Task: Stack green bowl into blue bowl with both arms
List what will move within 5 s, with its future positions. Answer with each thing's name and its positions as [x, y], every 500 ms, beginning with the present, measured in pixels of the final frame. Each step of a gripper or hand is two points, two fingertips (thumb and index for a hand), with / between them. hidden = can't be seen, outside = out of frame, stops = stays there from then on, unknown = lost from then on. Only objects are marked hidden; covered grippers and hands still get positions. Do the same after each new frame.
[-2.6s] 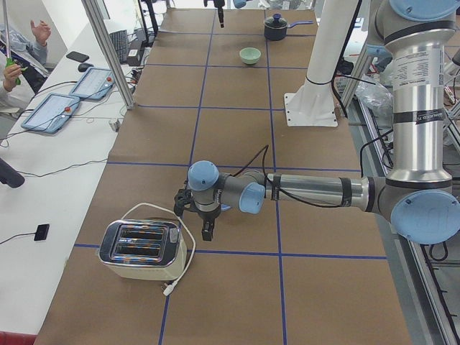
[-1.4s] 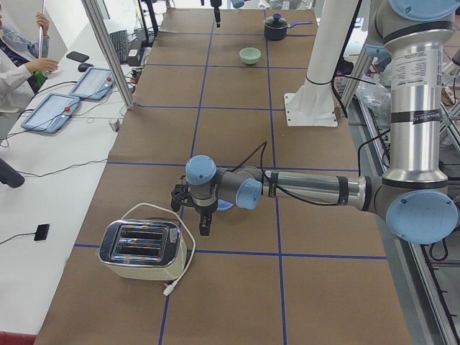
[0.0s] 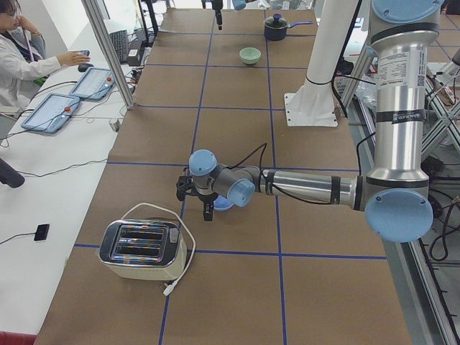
blue bowl: [219, 201] [219, 201] [219, 201] [219, 201] [219, 200] [216, 196] [213, 186] [211, 174] [211, 145] [212, 121] [217, 112]
hand on the right: [24, 29]/[35, 34] [27, 30]/[36, 35] [29, 32]/[37, 36] [37, 34]/[44, 39] [45, 36]/[51, 41] [47, 37]/[53, 43] [47, 37]/[53, 43] [47, 37]/[53, 42] [47, 37]/[53, 42] [46, 36]/[52, 42] [42, 36]/[48, 41]
robot's left gripper: [210, 217]/[212, 197] [214, 214]/[216, 195] [217, 215]/[218, 199] [217, 213]/[218, 202] [218, 211]/[218, 203] [218, 206]/[218, 204] [218, 203]/[218, 202] [213, 182]/[212, 181] [212, 149]/[211, 149] [220, 126]/[220, 125] [226, 110]/[226, 110]

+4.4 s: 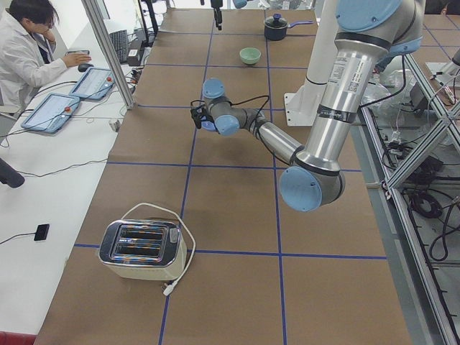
blue bowl: [211, 124] [216, 114] [220, 105] [224, 99] stops
hand on the right: [47, 37]/[53, 42] [43, 36]/[49, 41] [38, 35]/[44, 40] stops
robot's left gripper: [217, 131]/[217, 130] [225, 112]/[224, 112] [231, 107]/[231, 106] [232, 107]/[232, 106] [230, 108]/[230, 107] [229, 108]/[229, 107] [230, 108]/[228, 106] [229, 107]/[226, 99] [227, 104]/[224, 96] stops
robot's right gripper: [220, 30]/[218, 27] [224, 31]/[221, 28] [233, 36]/[229, 34] [238, 41]/[234, 39] [241, 44]/[237, 42] [241, 45]/[237, 42] [242, 46]/[237, 43] [246, 51]/[241, 47] [247, 52]/[243, 49] stops

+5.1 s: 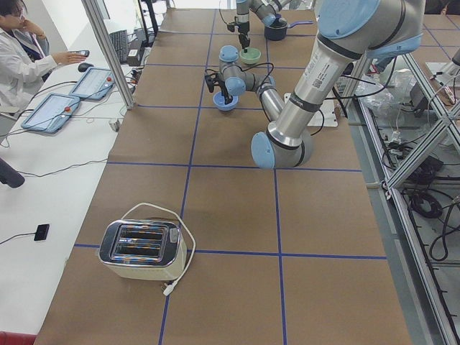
green bowl: [250, 55] [249, 56] [248, 56] [244, 56] [236, 57] [230, 65] [224, 73] [223, 79] [224, 88] [224, 90] [225, 92]
robot's left gripper: [226, 104]/[223, 96] [226, 106]/[223, 97] [225, 106]/[222, 98] [223, 108]/[221, 99] [220, 117]/[218, 106] [218, 127]/[218, 115] [216, 139]/[216, 126] [216, 151]/[218, 137] stops
robot's right gripper: [246, 52]/[244, 51] [245, 52]/[245, 52] [245, 52]/[244, 52] [240, 51]/[240, 51] [232, 52]/[232, 52] [222, 56]/[222, 55] [220, 65]/[220, 65] [221, 76]/[221, 76] [221, 83]/[221, 83] [223, 87]/[223, 86] [223, 87]/[223, 87]

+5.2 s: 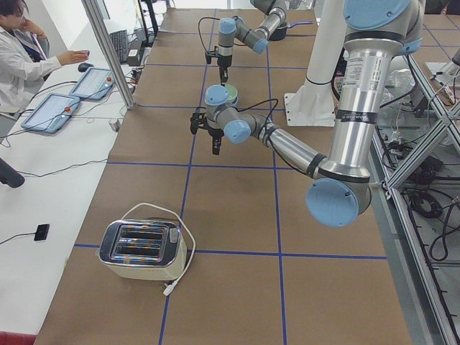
robot's left gripper: [217, 154]/[218, 140] [216, 154]/[218, 140] [216, 154]/[218, 140] [216, 154]/[218, 141] [216, 154]/[218, 141] [216, 154]/[218, 141] [216, 154]/[218, 140] [216, 154]/[218, 140] [216, 154]/[218, 140] [216, 155]/[218, 141] [213, 166]/[217, 150]
robot's right gripper: [222, 87]/[222, 87] [223, 88]/[222, 87] [223, 88]/[222, 88] [222, 89]/[222, 88] [222, 89]/[222, 88] [222, 89]/[222, 88] [223, 90]/[221, 86] [224, 90]/[221, 82] [223, 90]/[221, 82] [221, 84]/[219, 77] [217, 72]/[216, 65]

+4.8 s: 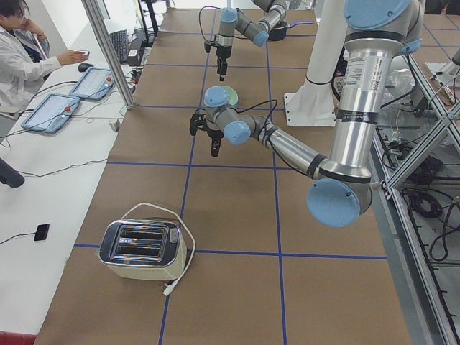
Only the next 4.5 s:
robot's left gripper: [215, 158]/[218, 144] [208, 177]/[213, 159] [202, 197]/[209, 178] [203, 213]/[210, 192] [211, 232]/[217, 209] [215, 235]/[221, 212] [218, 240]/[223, 217] stops
robot's right gripper: [220, 78]/[218, 71] [214, 65]/[214, 58] [214, 46]/[213, 39] [219, 32]/[219, 26] [226, 24]/[227, 18] [227, 17]/[227, 10] [226, 10]/[227, 3] stops

